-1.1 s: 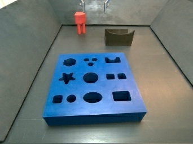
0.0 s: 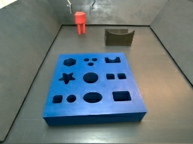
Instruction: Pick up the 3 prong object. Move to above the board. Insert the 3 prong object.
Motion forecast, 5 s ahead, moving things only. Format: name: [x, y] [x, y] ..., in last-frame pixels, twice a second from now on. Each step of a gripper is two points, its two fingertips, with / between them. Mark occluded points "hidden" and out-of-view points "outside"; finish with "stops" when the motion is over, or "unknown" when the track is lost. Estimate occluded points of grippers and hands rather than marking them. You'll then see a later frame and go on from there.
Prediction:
red three-prong peg: [80, 22] [80, 22] [79, 22] [79, 21] [81, 19] [84, 10] [86, 2] [88, 1] hidden hidden hidden
gripper: [90, 15]/[73, 14] [89, 20]/[73, 20] [83, 21]/[76, 21] [84, 20]/[77, 20] [85, 18]/[78, 19] [88, 9]/[81, 10] outside outside outside outside outside

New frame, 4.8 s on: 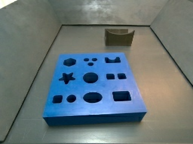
red three-prong peg: hidden hidden hidden hidden [90, 2] [89, 9] [88, 21] [89, 32] [89, 40] [87, 44] [89, 45]
gripper: outside outside outside outside outside [99, 3]/[83, 4] [97, 19]/[83, 21] [96, 29]/[84, 32] [95, 38]/[85, 41] [94, 41]/[84, 44] [94, 41]/[86, 45]

